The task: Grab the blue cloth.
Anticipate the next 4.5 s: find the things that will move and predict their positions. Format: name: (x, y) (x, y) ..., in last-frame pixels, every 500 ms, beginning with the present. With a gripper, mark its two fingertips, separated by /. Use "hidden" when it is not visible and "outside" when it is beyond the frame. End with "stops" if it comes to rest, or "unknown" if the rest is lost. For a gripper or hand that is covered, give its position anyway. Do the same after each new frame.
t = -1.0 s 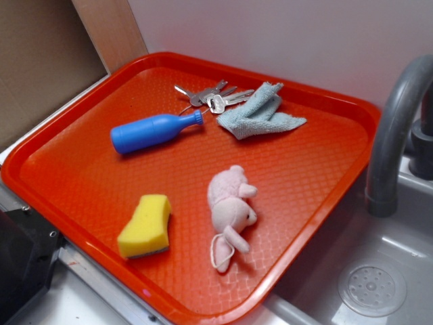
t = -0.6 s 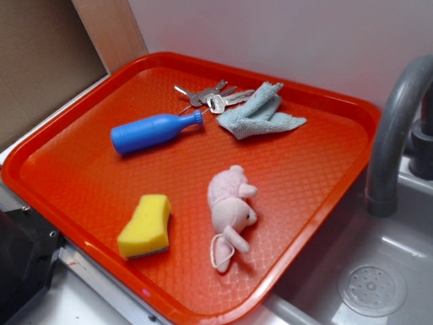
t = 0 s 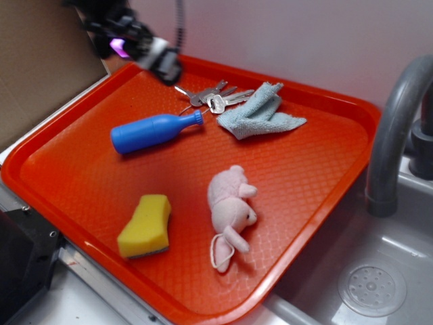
light blue cloth: (259, 114) (260, 114) (254, 110) (236, 111) (220, 117) (220, 117) (223, 115) (209, 113) (183, 114) (113, 61)
blue plastic bottle: (152, 132) (152, 132) (152, 132) (144, 134) (131, 137) (129, 138) (126, 139) (122, 141) (114, 145) (101, 146)
robot's right gripper: (142, 53)/(173, 70) (250, 112)/(276, 142) (271, 107)/(292, 127) (211, 96)/(222, 104) (185, 76)/(207, 96) (183, 103)/(198, 134) (195, 109)/(212, 137) (201, 105)/(214, 122) (162, 104)/(173, 111) (80, 38)/(91, 38)

